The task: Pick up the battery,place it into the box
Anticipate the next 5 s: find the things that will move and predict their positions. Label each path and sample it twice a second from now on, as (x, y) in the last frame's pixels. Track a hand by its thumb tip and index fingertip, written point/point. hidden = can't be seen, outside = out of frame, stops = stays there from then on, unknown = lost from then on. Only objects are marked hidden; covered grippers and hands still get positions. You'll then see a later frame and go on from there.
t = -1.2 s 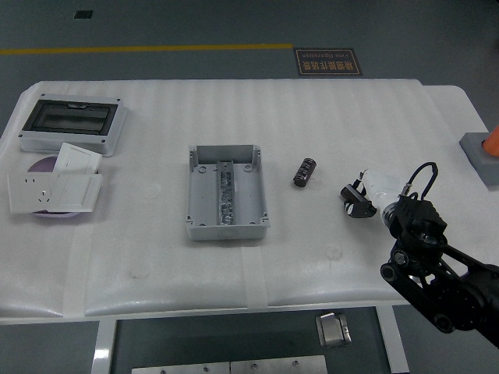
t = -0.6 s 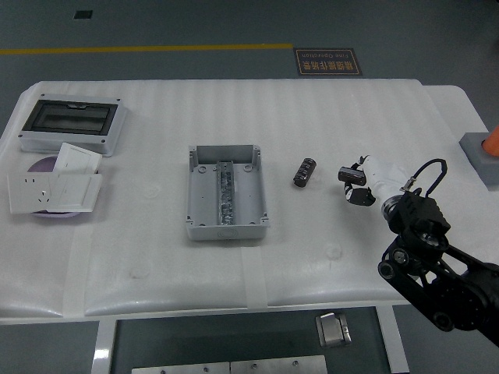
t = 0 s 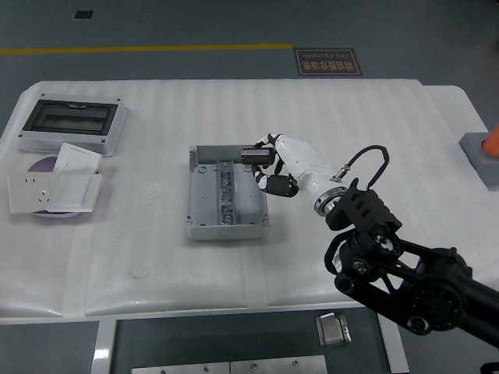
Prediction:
short dark cylindrical battery: (257, 157) (241, 181) (253, 195) stops
long dark cylindrical battery: hidden (305, 172) (305, 172) (305, 172) (305, 172) (304, 173) (301, 167) (274, 160) (232, 180) (227, 198) (227, 201)
white five-fingered robot hand: (254, 166)/(255, 146) (234, 188)/(238, 153) (257, 181)/(271, 130) (288, 168)/(304, 122) (288, 183)/(301, 139) (291, 182)/(304, 148) (288, 175)/(299, 153) (264, 170)/(272, 146) (223, 192)/(227, 163) (220, 200)/(227, 145) (289, 151)/(316, 102)

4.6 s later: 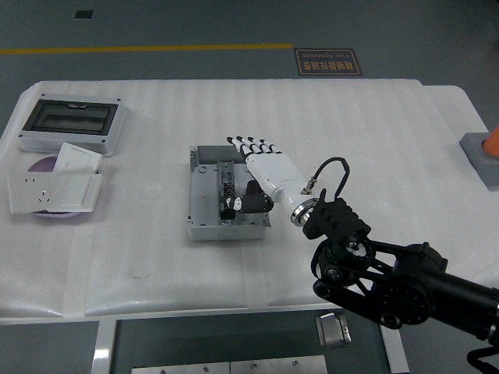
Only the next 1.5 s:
white five-fingered robot hand: (221, 199)/(228, 139) (306, 139)/(338, 93) (427, 71)/(469, 56) outside

